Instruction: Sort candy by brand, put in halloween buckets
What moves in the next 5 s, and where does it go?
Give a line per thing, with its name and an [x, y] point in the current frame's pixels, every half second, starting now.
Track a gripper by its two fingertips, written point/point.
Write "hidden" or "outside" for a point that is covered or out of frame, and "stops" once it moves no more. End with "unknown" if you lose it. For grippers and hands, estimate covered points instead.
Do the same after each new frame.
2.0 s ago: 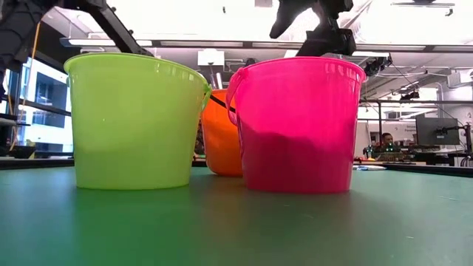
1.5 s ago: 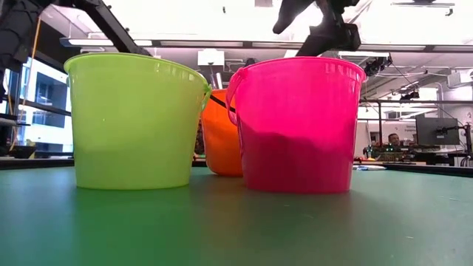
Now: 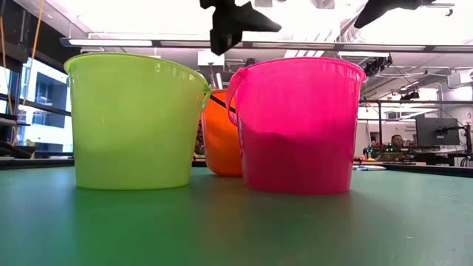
robot's left gripper: [281, 12]/outside [194, 6]/outside [164, 15]/outside [165, 18]/outside [169, 19]/outside [172, 5]/outside outside outside outside outside outside
robot's right gripper: [348, 0]/[358, 27] outside outside outside outside outside outside [292, 10]/[304, 41] [299, 28]/[308, 51] [296, 32]/[305, 54] [296, 32]/[305, 54]

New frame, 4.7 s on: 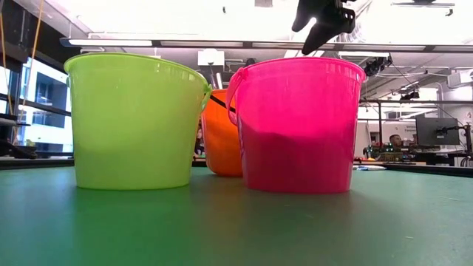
robot's left gripper: outside outside outside outside [260, 8]/[260, 6] [246, 19]/outside outside [190, 53]/[195, 32] [190, 69]/[197, 52] [185, 72]/[189, 55] [182, 72]/[185, 56]
robot's right gripper: [296, 32]/[305, 54] [296, 32]/[305, 54] [295, 32]/[305, 54] outside/[296, 21] outside outside/[292, 6] [335, 61]/[361, 64] [325, 131]/[354, 137] [316, 151]/[335, 159] [310, 166]/[329, 170] [319, 172]/[331, 173]

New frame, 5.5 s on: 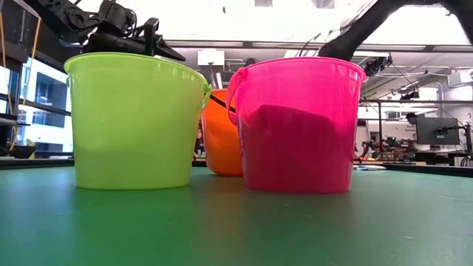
robot's left gripper: [182, 71]/[185, 55] [184, 66]/[187, 49] [193, 52]/[194, 31] [193, 22]/outside [189, 11]/outside [9, 20]/outside outside outside outside outside [155, 20]/[148, 11]
robot's right gripper: [323, 155]/[324, 155] [265, 76]/[265, 76] [190, 38]/[190, 38] [173, 23]/[186, 52] [262, 4]/[267, 30] [321, 7]/[325, 24] [313, 28]/[318, 43] [311, 51]/[315, 65] [311, 51]/[316, 66] [316, 47]/[318, 63] [336, 19]/[339, 40]

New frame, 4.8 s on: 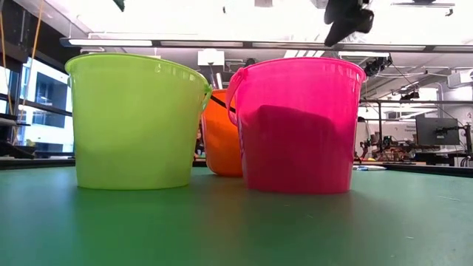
robot's left gripper: outside [141, 33]/[121, 7] [163, 4]/outside [171, 11]/outside [172, 3]/outside outside outside outside outside outside outside
robot's right gripper: [326, 26]/[328, 46] [352, 25]/[358, 44] outside outside outside outside outside [154, 22]/[167, 46] [244, 22]/[249, 40] [324, 22]/[331, 38] [341, 41]/[348, 56]

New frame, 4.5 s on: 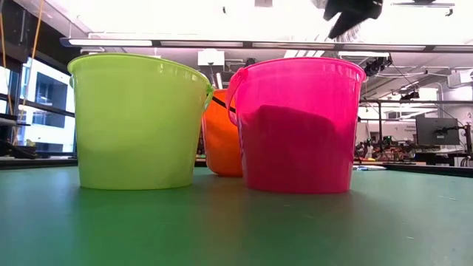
green and white candy packet: hidden hidden hidden [13, 12] [145, 18] hidden hidden hidden hidden hidden hidden
robot's left gripper: outside outside outside outside [163, 3]/outside [149, 17]/outside [145, 7]/outside [151, 18]/[155, 2] [153, 23]/[158, 9] [150, 13]/[153, 0] outside
robot's right gripper: [324, 22]/[331, 38] [341, 41]/[348, 56] [339, 40]/[346, 56] [337, 39]/[344, 55] [328, 34]/[336, 50] [342, 40]/[351, 58] outside outside outside outside outside

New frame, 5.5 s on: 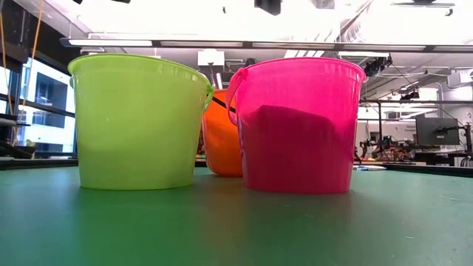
robot's left gripper: outside outside [122, 17]/outside outside outside outside outside outside outside [120, 19]/[119, 19] [166, 22]/[159, 3]
robot's right gripper: outside [173, 32]/[179, 42] [224, 11]/[236, 34] [284, 42]/[295, 53] [283, 41]/[294, 52] [283, 42]/[294, 53] [281, 41]/[294, 52] [278, 39]/[292, 52] [278, 40]/[291, 51] [284, 44]/[296, 54] [323, 54]/[327, 57]

